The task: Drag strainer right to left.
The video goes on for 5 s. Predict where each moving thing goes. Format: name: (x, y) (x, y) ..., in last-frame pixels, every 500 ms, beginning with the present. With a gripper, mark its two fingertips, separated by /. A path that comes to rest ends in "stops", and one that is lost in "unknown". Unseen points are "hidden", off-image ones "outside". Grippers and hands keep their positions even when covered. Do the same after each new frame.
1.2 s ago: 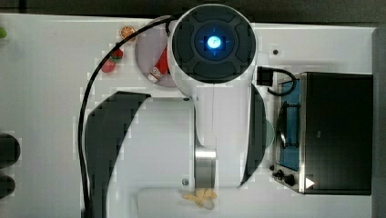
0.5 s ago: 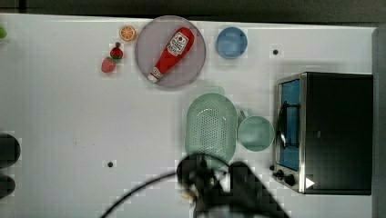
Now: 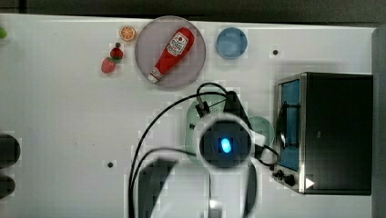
green oval strainer: (211, 130) (211, 130) (208, 130) (201, 128) (188, 132) (168, 133) (146, 133) (126, 131) (106, 129) (94, 129) (85, 129)
gripper: (218, 145)/(205, 115) (206, 146)/(202, 121) (204, 149)/(202, 125) (186, 146)/(184, 122) (172, 149)/(169, 125) (146, 147)/(145, 123) (126, 148)/(126, 124) (105, 148)/(106, 123) (88, 140)/(88, 116) (76, 140)/(76, 117) (74, 142)/(74, 118)

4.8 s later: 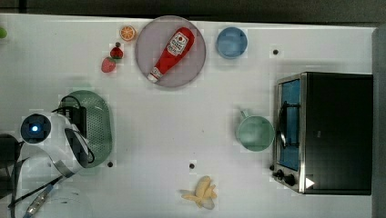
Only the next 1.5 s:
gripper: (76, 142)/(76, 119) (80, 148)/(81, 124) (93, 131)/(85, 102) (210, 114)/(192, 72)

